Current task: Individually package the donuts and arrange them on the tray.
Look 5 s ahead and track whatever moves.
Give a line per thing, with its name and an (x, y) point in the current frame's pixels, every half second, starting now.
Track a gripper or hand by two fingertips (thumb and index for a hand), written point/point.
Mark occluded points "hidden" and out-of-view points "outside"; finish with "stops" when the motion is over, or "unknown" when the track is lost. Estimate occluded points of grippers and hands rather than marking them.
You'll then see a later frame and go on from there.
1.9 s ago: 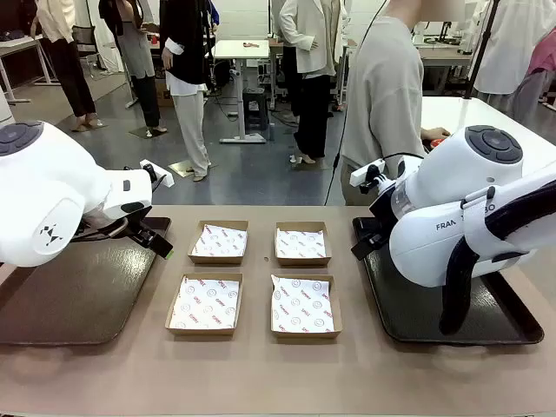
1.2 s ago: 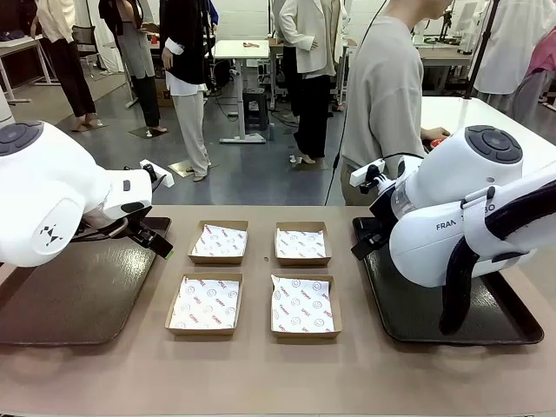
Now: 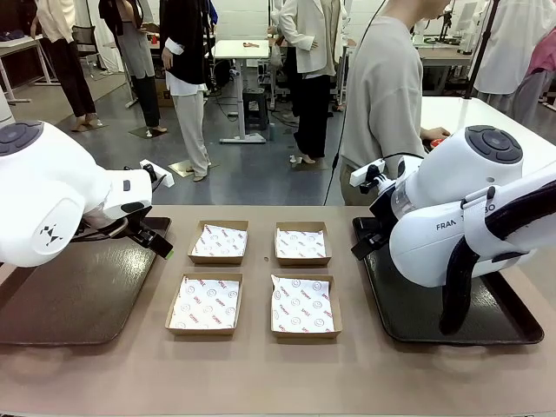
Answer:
small black serving tray: (460, 155) (460, 155) hidden hidden (461, 155) (461, 155) (462, 151) (462, 144) (447, 147) (418, 156) (352, 157)
red glazed donut: (442, 145) (442, 145) hidden hidden (441, 145) (441, 144) (439, 140) (437, 132) (430, 133) (415, 140) (363, 144)
yellow sprinkled donut: hidden hidden hidden hidden (452, 156) (452, 156) (449, 152) (445, 143) (424, 142) (388, 145) (330, 145)
chocolate sprinkled donut: hidden hidden hidden hidden hidden (472, 146) (469, 143) (470, 134) (464, 138) (441, 152) (375, 157)
dark donut with white drizzle: hidden hidden hidden hidden hidden (485, 158) (482, 155) (479, 145) (458, 149) (411, 157) (338, 156)
hand on the left: outside outside outside outside outside (485, 165)/(488, 175) (485, 160)/(488, 170) (474, 151)/(478, 161) (436, 152)/(440, 162) (374, 152)/(373, 163) (304, 148)/(299, 157)
hand on the right: (442, 138)/(450, 136) (442, 138)/(450, 136) outside outside outside (443, 137)/(450, 137) (441, 133)/(448, 133) (442, 125)/(449, 125) (448, 129)/(454, 130) (446, 142)/(453, 143) (392, 151)/(400, 154)
robot's left gripper: (169, 256)/(141, 237) (166, 256)/(138, 237) (137, 254)/(109, 231) (90, 259)/(65, 229) (90, 261)/(65, 232) (99, 247)/(79, 235) (62, 182)/(70, 214) (23, 198)/(27, 237) (3, 211)/(4, 251) (3, 215)/(1, 254) (4, 216)/(2, 255)
robot's right gripper: (384, 236)/(355, 256) (384, 237)/(355, 257) (400, 224)/(372, 247) (445, 222)/(417, 251) (447, 224)/(419, 253) (439, 230)/(419, 237) (492, 196)/(516, 158) (526, 242)/(552, 198) (528, 268)/(543, 228) stops

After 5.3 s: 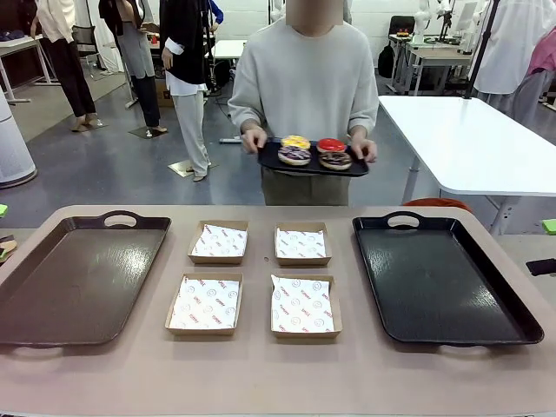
small black serving tray: (313, 157) (287, 163) (261, 169) (262, 174) (255, 178) (258, 175) (264, 169) (270, 164) (271, 161) stops
red glazed donut: (331, 147) (313, 153) (295, 159) (291, 160) (281, 163) (284, 160) (290, 155) (296, 150) (297, 148) stops
yellow sprinkled donut: (295, 144) (276, 148) (256, 152) (248, 157) (238, 162) (241, 158) (248, 153) (255, 148) (256, 146) stops
chocolate sprinkled donut: (335, 160) (308, 168) (280, 175) (288, 179) (282, 182) (285, 179) (290, 174) (295, 169) (296, 166) (297, 163) (297, 161)
dark donut with white drizzle: (295, 155) (265, 160) (236, 164) (238, 173) (231, 179) (234, 175) (241, 169) (247, 164) (249, 161) stops
hand on the left: (261, 145)/(255, 153) (237, 148)/(229, 153) (212, 150)/(204, 154) (202, 160)/(195, 167) (191, 167)/(185, 176) (195, 164)/(189, 172) (203, 158)/(197, 166) (210, 152)/(204, 160) (213, 150)/(207, 158) stops
hand on the right: (361, 157)/(368, 161) (339, 166)/(347, 171) (318, 174)/(327, 182) (322, 172)/(331, 179) (314, 173)/(324, 179) (316, 171)/(326, 176) (321, 168)/(331, 173) (326, 164)/(336, 169) (327, 162)/(337, 167) (327, 161)/(336, 165) (327, 159)/(335, 162)
robot's right gripper: (529, 269)/(543, 230) (529, 269)/(543, 230) (529, 269)/(543, 230) (529, 269)/(543, 230) (529, 269)/(543, 230) (529, 269)/(543, 230) (529, 269)/(543, 230) (529, 269)/(543, 230) (520, 259)/(528, 220) (462, 231)/(441, 193) (423, 251)/(384, 229)

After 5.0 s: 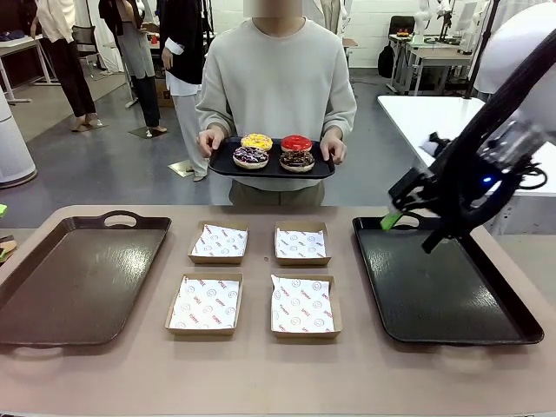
robot's right gripper: (423, 251)/(384, 229) (395, 268)/(350, 256) (398, 269)/(353, 260) (392, 278)/(347, 271) (394, 277)/(348, 270) (372, 279)/(325, 271) (358, 289)/(315, 280) (342, 302)/(314, 299) (339, 301)/(318, 299) (332, 301)/(331, 301) (338, 295)/(338, 295)

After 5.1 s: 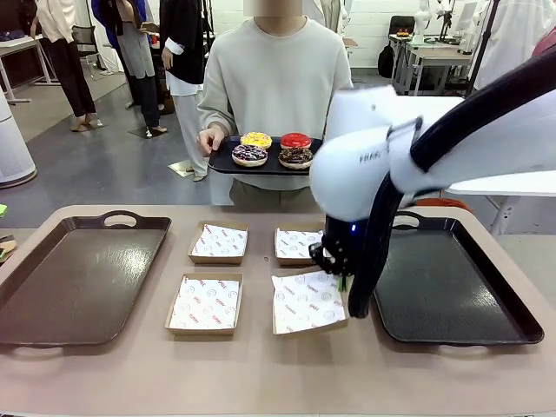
paper-lined cardboard box: (309, 301) (315, 212) (318, 161) (320, 154) (320, 155) (320, 155) (320, 155) (320, 156) (321, 156) (334, 153) (383, 165)
small black serving tray: (270, 155) (269, 155) (266, 155) (265, 155) (265, 156) (266, 156) (267, 157) (267, 158) (265, 159) (258, 160) (257, 161)
red glazed donut: (295, 142) (294, 141) (292, 141) (291, 141) (290, 141) (290, 142) (290, 143) (290, 143) (289, 144) (283, 146) (281, 148)
yellow sprinkled donut: (255, 142) (254, 141) (252, 141) (252, 140) (251, 141) (251, 142) (251, 143) (251, 144) (250, 145) (244, 146) (241, 148)
chocolate sprinkled donut: (296, 158) hidden (291, 156) (291, 156) (291, 157) (286, 131) (298, 132) (312, 148) (319, 154) (331, 150) (375, 162)
dark donut with white drizzle: (249, 155) (247, 155) (245, 154) (245, 154) (244, 156) (245, 156) (246, 157) (247, 158) (246, 159) (237, 159) (235, 160)
hand on the left: (215, 148)/(208, 155) (213, 147)/(206, 157) (231, 137)/(239, 136) (274, 155)/(288, 143) (282, 164)/(298, 151) (275, 139)/(292, 132) (282, 144)/(298, 140) (279, 145)/(295, 141) (253, 132)/(265, 132) (204, 155)/(194, 164) (202, 157)/(193, 162)
hand on the right: outside (326, 150)/(334, 155) (325, 148)/(334, 154) (325, 146)/(334, 153) (325, 147)/(334, 153) (325, 147)/(334, 154) (325, 148)/(334, 155) (325, 149)/(333, 156) (323, 150)/(331, 157) (316, 155)/(325, 162) (315, 158)/(322, 164)
robot's left gripper: (3, 216)/(1, 255) (3, 216)/(1, 255) (3, 216)/(1, 255) (3, 216)/(1, 255) (3, 216)/(1, 255) (3, 216)/(1, 255) (3, 216)/(1, 255) (3, 216)/(1, 255) (3, 216)/(1, 255) (28, 215)/(17, 250) (104, 191)/(69, 213)
robot's right gripper: (342, 286)/(341, 286) (352, 189)/(351, 189) (349, 149)/(348, 149) (349, 147)/(349, 147) (349, 147)/(349, 147) (349, 147)/(349, 147) (349, 147)/(349, 147) (349, 147)/(349, 147) (349, 147)/(349, 147) (357, 142)/(357, 142) (424, 147)/(423, 147)

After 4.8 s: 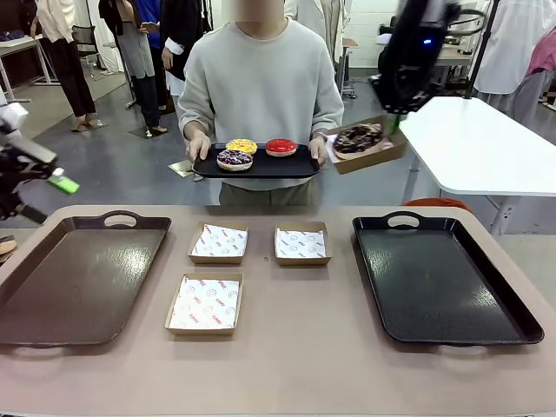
paper-lined cardboard box: (366, 144) (409, 196) (421, 230) (422, 238) (421, 235) (423, 239) (427, 245) (430, 251) (433, 269) (427, 282) (417, 288)
small black serving tray: (256, 161) (257, 161) (264, 160) (271, 159) stops
red glazed donut: (281, 148) (281, 148) (288, 147) (295, 146) stops
yellow sprinkled donut: (241, 148) (241, 148) (248, 147) (255, 145) stops
chocolate sprinkled donut: (358, 141) (401, 194) (414, 228) (415, 237) (414, 235) (416, 238) (419, 243) (423, 249) (425, 266) (420, 279) (410, 285)
dark donut with white drizzle: (235, 160) (235, 160) (242, 159) (248, 158) stops
hand on the left: (202, 157)/(193, 162) (202, 157)/(193, 162) (209, 156)/(200, 161) (215, 154)/(206, 159) stops
hand on the right: (314, 157)/(321, 164) (315, 158)/(322, 164) (322, 158)/(329, 164) (329, 157)/(336, 163) stops
robot's left gripper: (74, 194)/(47, 222) (147, 212)/(106, 222) (186, 241)/(143, 240) (197, 276)/(154, 275) (202, 287)/(159, 288) (201, 287)/(158, 288) (201, 287)/(158, 288) (200, 291)/(158, 292) stops
robot's right gripper: (393, 135)/(393, 135) (444, 187)/(443, 187) (447, 222)/(446, 222) (448, 228)/(448, 228) (448, 227)/(448, 227) (448, 227)/(448, 227) (448, 227)/(448, 227) (453, 236)/(453, 236) (461, 261)/(460, 261) (455, 271)/(454, 271) (442, 280)/(441, 280)

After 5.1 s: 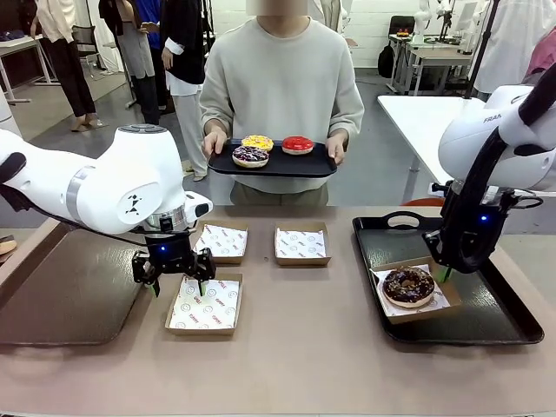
paper-lined cardboard box: (415, 289) (416, 291) (417, 294) (419, 301) stops
paper-lined cardboard box: (205, 304) (205, 304) (205, 304) (205, 304) (203, 303) (204, 293) (204, 283) (203, 240) (205, 203) (211, 194) (215, 192)
hand on the left: (217, 152)/(208, 157) (218, 152)/(209, 158) (219, 153)/(209, 158) (219, 153)/(209, 158) (219, 153)/(209, 158) (219, 152)/(209, 157) (218, 151)/(209, 157) (219, 147)/(208, 153) (222, 137)/(210, 146) (228, 141)/(226, 148) (235, 163)/(247, 165)
robot's left gripper: (202, 294)/(160, 295) (202, 295)/(159, 297) (201, 296)/(158, 297) (184, 302)/(174, 303) (185, 302)/(172, 303) (179, 301)/(178, 301) (178, 291)/(178, 291) (168, 229)/(167, 229) (181, 195)/(181, 195) (187, 187)/(186, 187) (191, 185)/(190, 185)
robot's right gripper: (441, 281)/(440, 281) (441, 284)/(440, 283) (443, 285)/(442, 285) (449, 287)/(436, 285) (462, 285)/(426, 280) (467, 281)/(424, 274) (461, 262)/(425, 249) (532, 222)/(526, 182) outside outside outside

